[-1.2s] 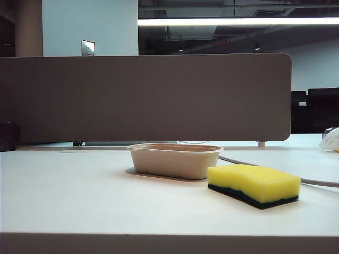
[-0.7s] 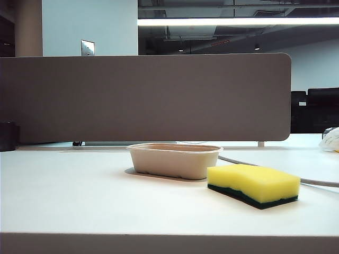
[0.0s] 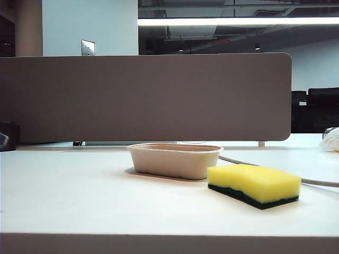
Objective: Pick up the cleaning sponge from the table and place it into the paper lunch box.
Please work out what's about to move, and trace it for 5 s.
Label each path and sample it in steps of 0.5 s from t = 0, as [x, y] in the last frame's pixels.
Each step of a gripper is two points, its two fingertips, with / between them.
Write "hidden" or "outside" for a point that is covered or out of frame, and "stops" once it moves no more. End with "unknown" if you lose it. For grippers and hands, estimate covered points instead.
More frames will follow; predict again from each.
yellow and green sponge: [254, 185] [254, 185] [254, 185] [254, 185] [218, 130] [177, 130] [166, 142] [167, 145] [168, 147] stops
robot's left gripper: [3, 142]/[3, 142] [11, 148]/[11, 148] [11, 148]/[11, 148] [17, 148]/[17, 148] [17, 148]/[17, 148] [17, 148]/[17, 148] [17, 148]/[17, 148] outside outside stops
robot's right gripper: outside outside [230, 124]/[271, 142] [228, 175]/[267, 177] [228, 165]/[229, 165] [168, 128]/[169, 128] [153, 126]/[175, 130] [178, 64]/[178, 64] [207, 41]/[208, 42] [247, 52]/[248, 52] [257, 36]/[258, 36]

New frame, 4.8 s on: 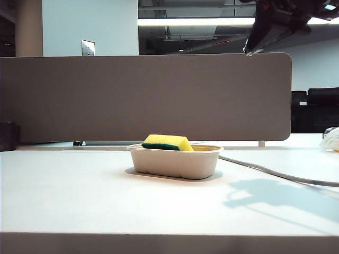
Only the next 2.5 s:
robot's right gripper: [247, 51]/[247, 51] [299, 44]/[300, 44] outside outside outside outside

